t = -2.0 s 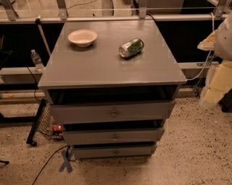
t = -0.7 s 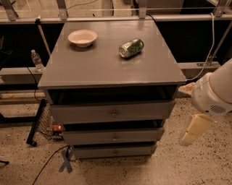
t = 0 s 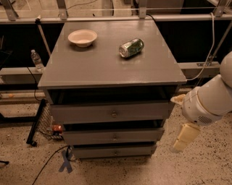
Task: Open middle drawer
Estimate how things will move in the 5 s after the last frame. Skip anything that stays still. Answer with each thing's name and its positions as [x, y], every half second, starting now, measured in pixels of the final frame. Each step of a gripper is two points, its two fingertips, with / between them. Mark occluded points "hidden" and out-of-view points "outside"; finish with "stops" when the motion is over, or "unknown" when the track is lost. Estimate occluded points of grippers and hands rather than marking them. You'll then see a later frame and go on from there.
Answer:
robot gripper with yellow fingers: [171, 100]/[174, 151] [167, 105]/[169, 154] [159, 112]/[162, 156] [156, 115]/[159, 157] [154, 118]/[156, 159] [152, 121]/[155, 160] [148, 125]/[150, 161] [147, 125]/[149, 161] [143, 125]/[147, 160] [141, 125]/[146, 159] [139, 124]/[144, 158]

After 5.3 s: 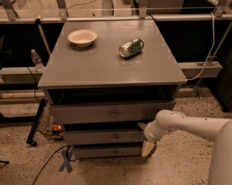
gray middle drawer: [113, 133] [113, 133] [113, 133] [113, 134] [113, 136] [113, 138] [114, 143] [114, 147] [114, 150] stops
robot gripper with yellow fingers: [138, 124]/[144, 156] [134, 124]/[139, 155] [132, 125]/[135, 150] [132, 127]/[133, 144] [132, 130]/[133, 144] [132, 133]/[133, 145] [133, 140]/[134, 152] [134, 148]/[135, 160] [134, 151]/[135, 164] stops

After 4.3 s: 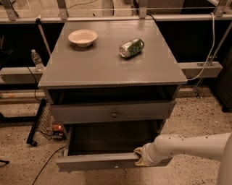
robot gripper with yellow fingers: [134, 151]/[135, 164] [134, 151]/[135, 164] [134, 151]/[135, 164] [134, 151]/[135, 164] [134, 151]/[135, 164] [134, 151]/[135, 164] [134, 151]/[135, 164] [134, 151]/[135, 164] [134, 152]/[136, 165] [136, 149]/[141, 176] [136, 150]/[140, 173]

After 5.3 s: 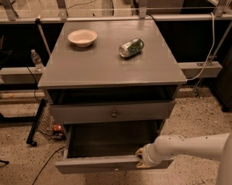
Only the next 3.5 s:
gray middle drawer: [114, 151] [114, 153] [114, 155] [114, 156] stops
robot gripper with yellow fingers: [136, 154]/[137, 167] [136, 156]/[137, 169] [137, 159]/[138, 172] [138, 162]/[139, 175] [138, 163]/[139, 177] [138, 163]/[141, 179] [140, 162]/[146, 184] [144, 149]/[150, 184]

